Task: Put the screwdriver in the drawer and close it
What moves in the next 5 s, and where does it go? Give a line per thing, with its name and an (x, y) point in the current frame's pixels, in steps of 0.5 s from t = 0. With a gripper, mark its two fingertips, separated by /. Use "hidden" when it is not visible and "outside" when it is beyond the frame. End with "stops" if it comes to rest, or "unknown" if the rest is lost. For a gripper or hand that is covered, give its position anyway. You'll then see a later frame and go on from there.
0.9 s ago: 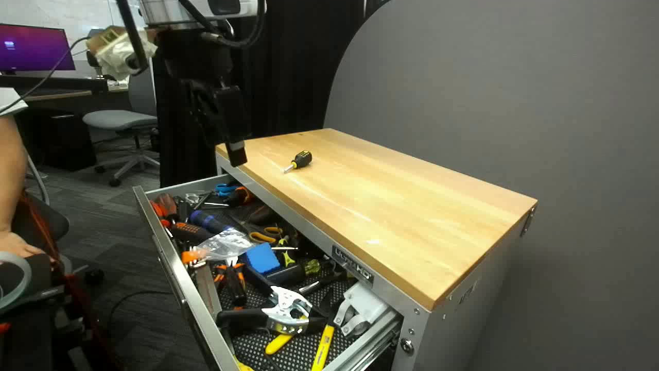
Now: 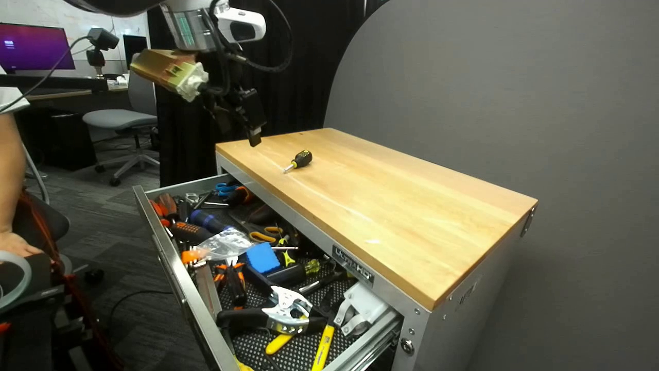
stubby black and yellow screwdriver: (299, 162) (299, 162) (299, 162) (299, 162) (299, 163) (289, 170) (249, 178) (231, 217) stops
gripper: (256, 145)/(227, 133) (284, 143)/(254, 136) (306, 150)/(276, 145) (315, 159)/(286, 154) (312, 165)/(298, 163) (299, 174)/(288, 171) (263, 183)/(251, 180) (244, 206)/(224, 199) (237, 220)/(207, 207) (212, 244)/(184, 225) (176, 281)/(157, 254)

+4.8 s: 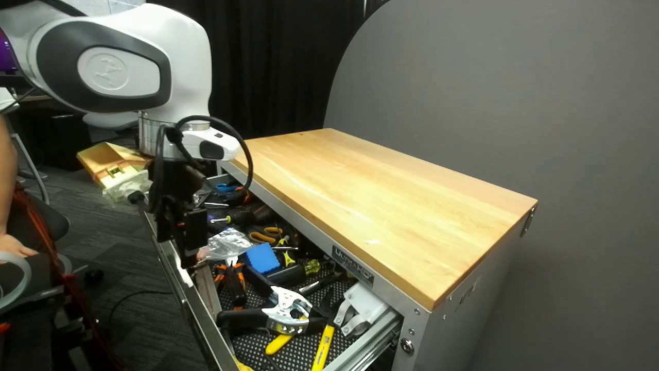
stubby black and yellow screwdriver: (231, 217) (231, 217) (237, 216) (246, 213) (254, 210) hidden hidden hidden hidden hidden hidden
metal tool drawer with black front: (257, 278) (257, 278) (262, 276) (270, 274) (285, 269) (296, 265) (300, 262) (304, 259) stops
gripper: (188, 266)/(165, 243) (165, 294)/(154, 271) (168, 289)/(166, 284) (183, 279)/(182, 277) (207, 262)/(206, 261) (228, 245)/(227, 244) (246, 236)/(245, 235) (258, 224)/(257, 223) (262, 207)/(260, 207) (236, 199)/(233, 198) (219, 140)/(202, 134)

